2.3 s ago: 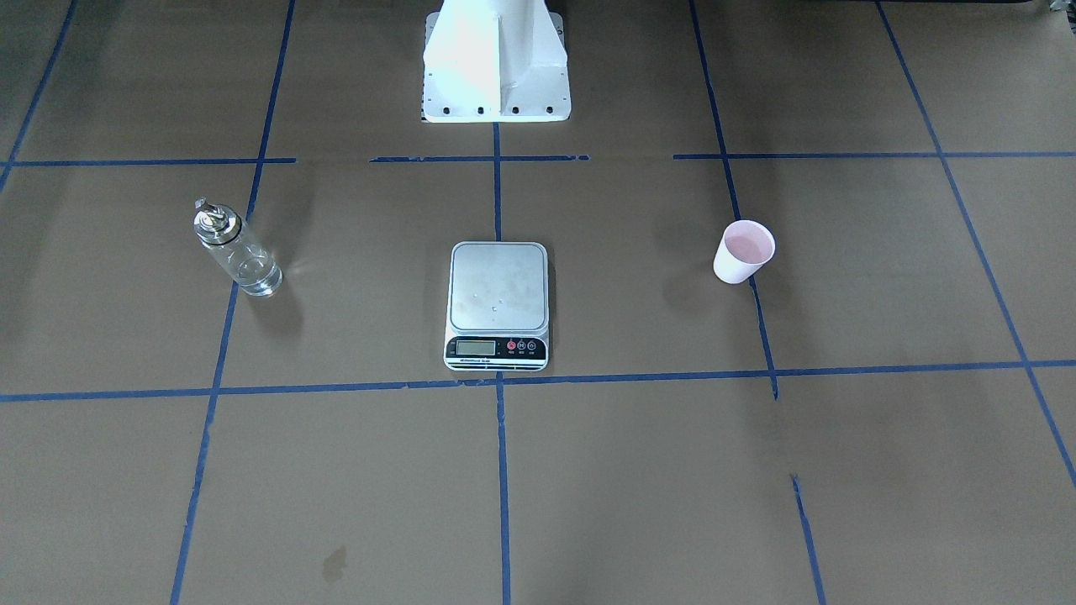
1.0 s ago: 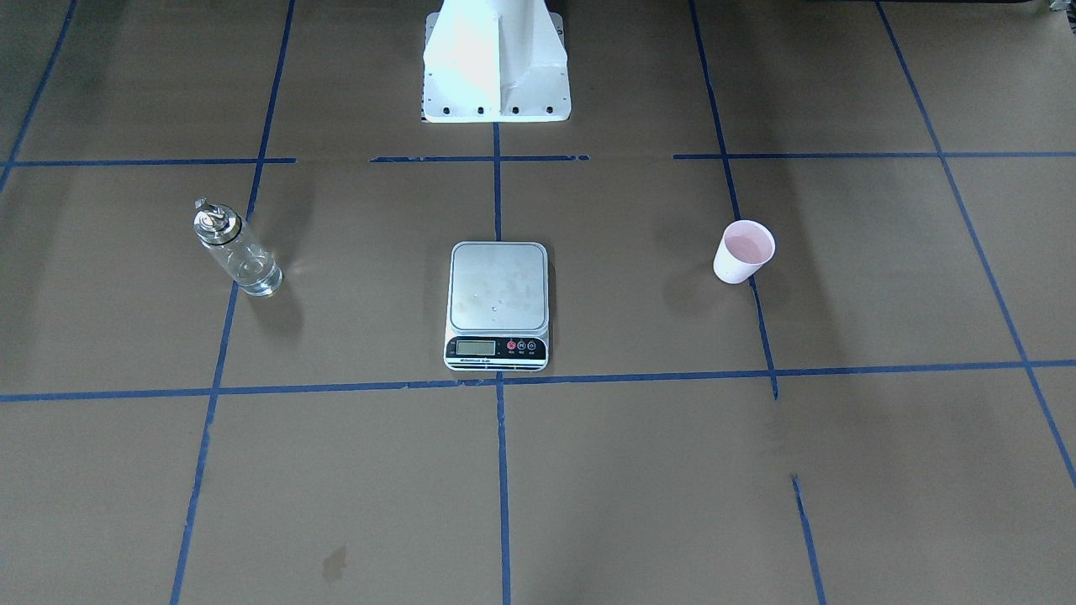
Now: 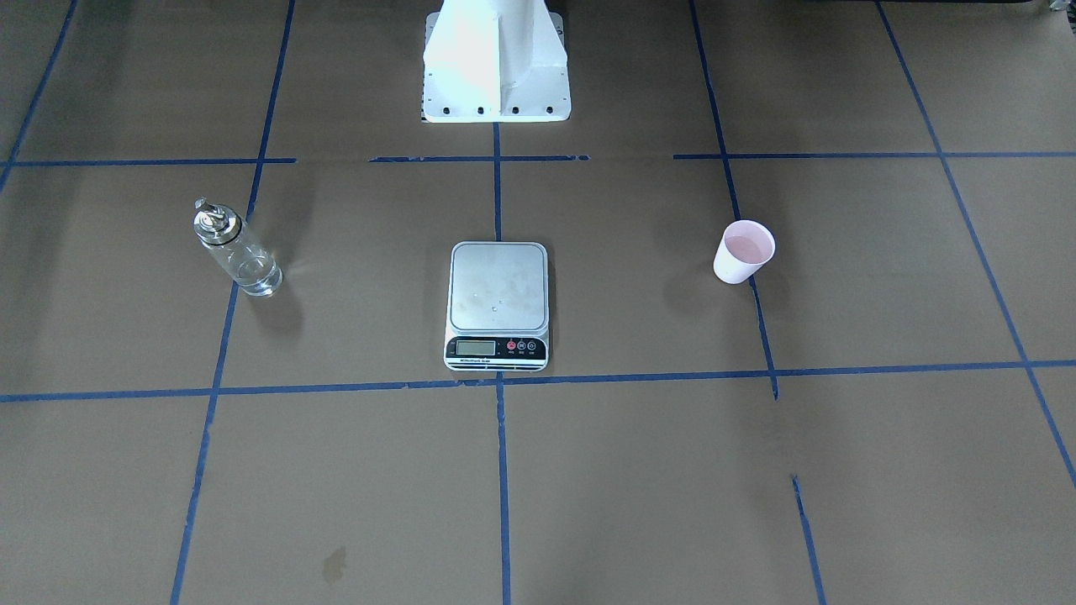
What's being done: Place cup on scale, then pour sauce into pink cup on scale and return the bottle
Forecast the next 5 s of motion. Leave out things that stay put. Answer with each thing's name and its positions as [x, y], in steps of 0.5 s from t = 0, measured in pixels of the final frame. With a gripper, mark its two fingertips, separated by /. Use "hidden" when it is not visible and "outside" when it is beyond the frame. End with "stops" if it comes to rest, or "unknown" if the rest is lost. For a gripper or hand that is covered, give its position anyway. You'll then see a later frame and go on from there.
pink cup: [743, 250] [743, 250] [743, 250] [743, 250] [743, 250] [743, 250] [730, 250] [707, 251] [638, 254] [570, 256] [507, 259]
right gripper: outside outside [831, 225]/[894, 237] [817, 229]/[872, 239] [791, 235]/[830, 243] [764, 242]/[788, 246] [748, 245]/[763, 248] [728, 247]/[737, 249] [661, 251]/[668, 252] [593, 254]/[600, 256] [530, 257]/[538, 259]

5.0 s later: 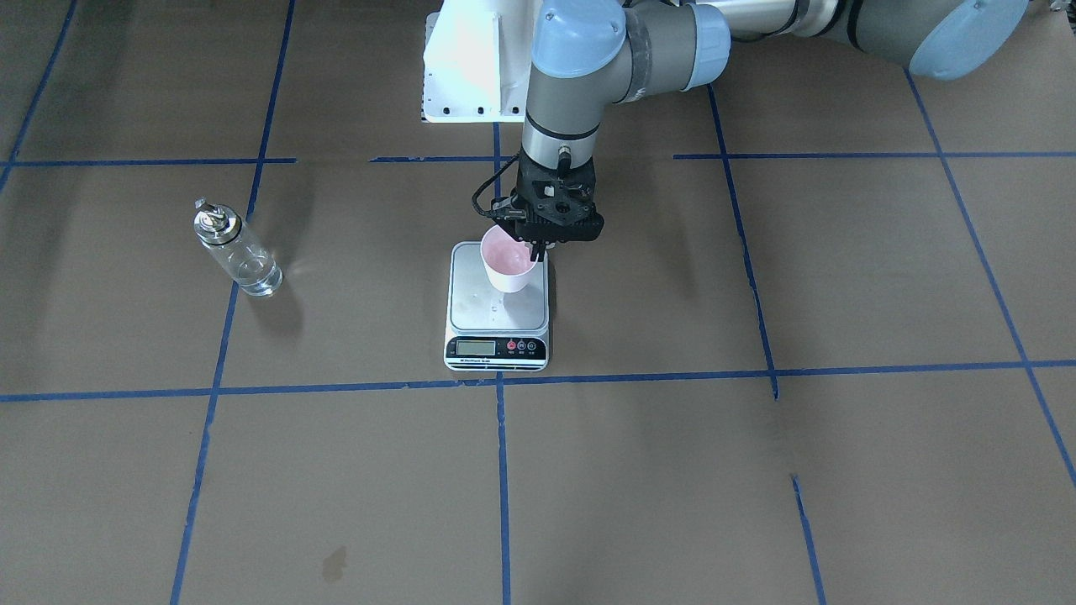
left gripper: outside outside outside outside outside outside outside outside [183, 139]/[253, 113] [205, 162]/[273, 139] [224, 184]/[290, 164]
right gripper: [531, 257]/[538, 259] [520, 261]/[541, 263] [510, 264]/[545, 267] [568, 258]/[622, 265] [689, 243]/[767, 256] [805, 229]/[904, 249] outside outside outside outside outside

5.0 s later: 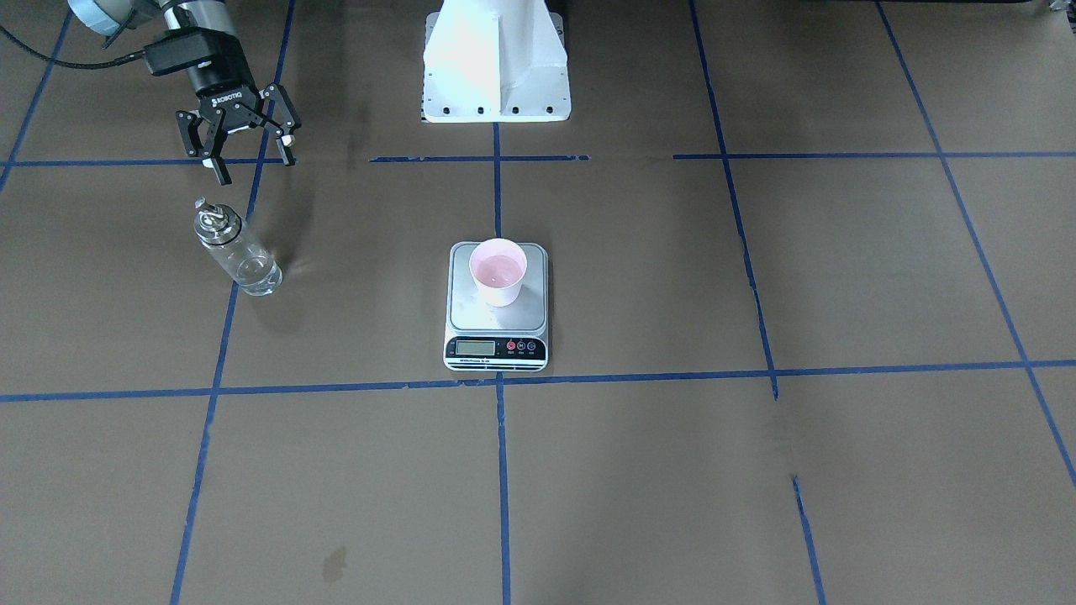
left gripper: [225, 183]/[291, 163] [213, 195]/[280, 174] [202, 206]/[271, 185] [200, 213]/[271, 193] [198, 221]/[270, 204] [194, 236]/[266, 219] [194, 248]/[264, 230] [203, 262]/[273, 243] [212, 273]/[279, 254] [218, 277]/[279, 259] [224, 281]/[279, 265]

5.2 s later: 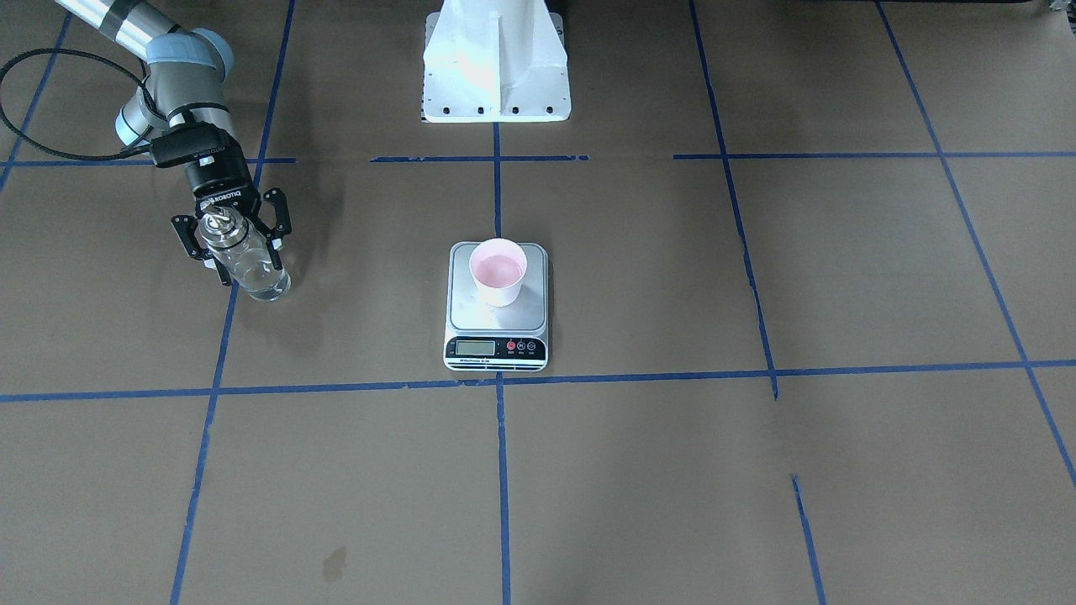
clear glass bottle with metal spout: [245, 254] [262, 259] [279, 264] [295, 269] [318, 267] [338, 255] [343, 240] [343, 224] [335, 228] [326, 235] [337, 233]
left gripper: [227, 282]/[279, 267] [240, 288]/[296, 276] [254, 295]/[312, 284] [267, 301]/[329, 292] [284, 298]/[347, 295] [304, 283]/[366, 284] [311, 267]/[372, 269] [312, 251]/[374, 254] [305, 251]/[363, 257] [296, 254]/[350, 263] [311, 248]/[356, 262]

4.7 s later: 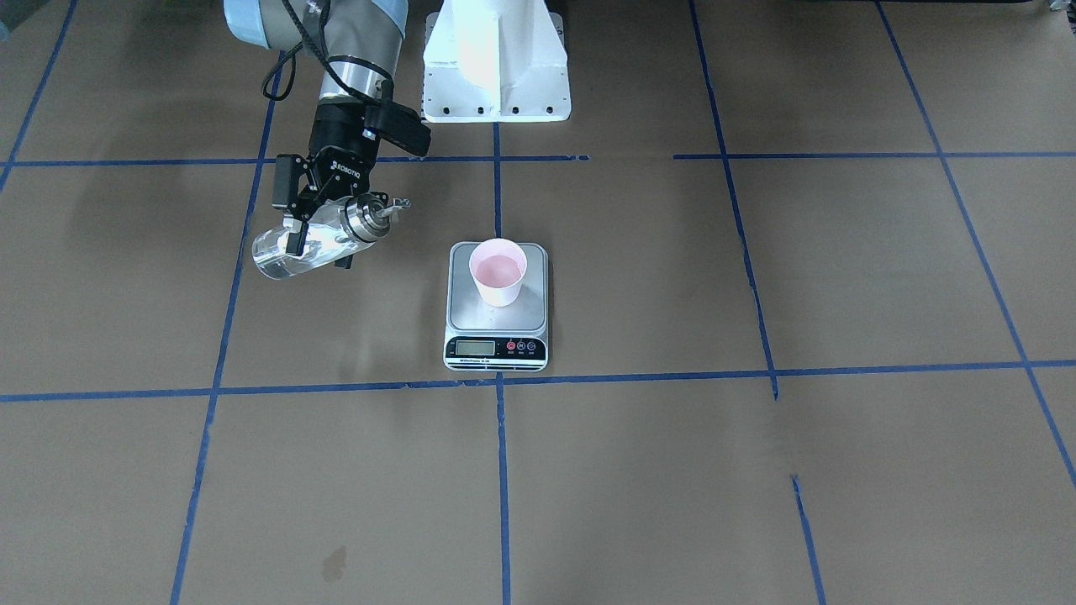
clear glass bottle with metal spout: [323, 237] [344, 231] [361, 242] [378, 255] [383, 261] [388, 267] [386, 265] stops
left gripper: [293, 255]/[345, 266] [322, 243]/[363, 259] [343, 253]/[374, 271] [363, 265]/[385, 284] [371, 271]/[390, 292] [378, 275]/[395, 299] [378, 272]/[389, 298] [376, 270]/[383, 298] stops

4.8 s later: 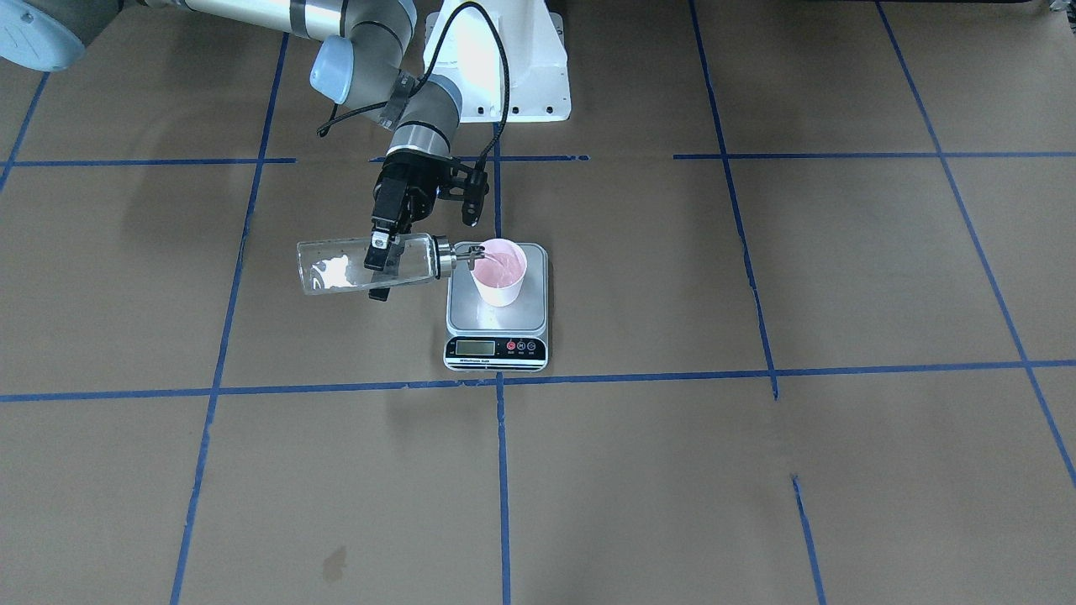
clear glass bottle with metal spout: [378, 262] [378, 261] [378, 261] [388, 254] [400, 246] [409, 235] [417, 223] [362, 231] [303, 240] [260, 249] [233, 255]
left gripper: [373, 267]/[378, 299] [373, 266]/[379, 298] [373, 266]/[380, 298] [377, 261]/[395, 288] [383, 256]/[414, 277] [387, 253]/[430, 262] [392, 251]/[445, 246] [338, 259]/[392, 254] [281, 269]/[335, 264] [238, 276]/[291, 272] [210, 282]/[263, 280]

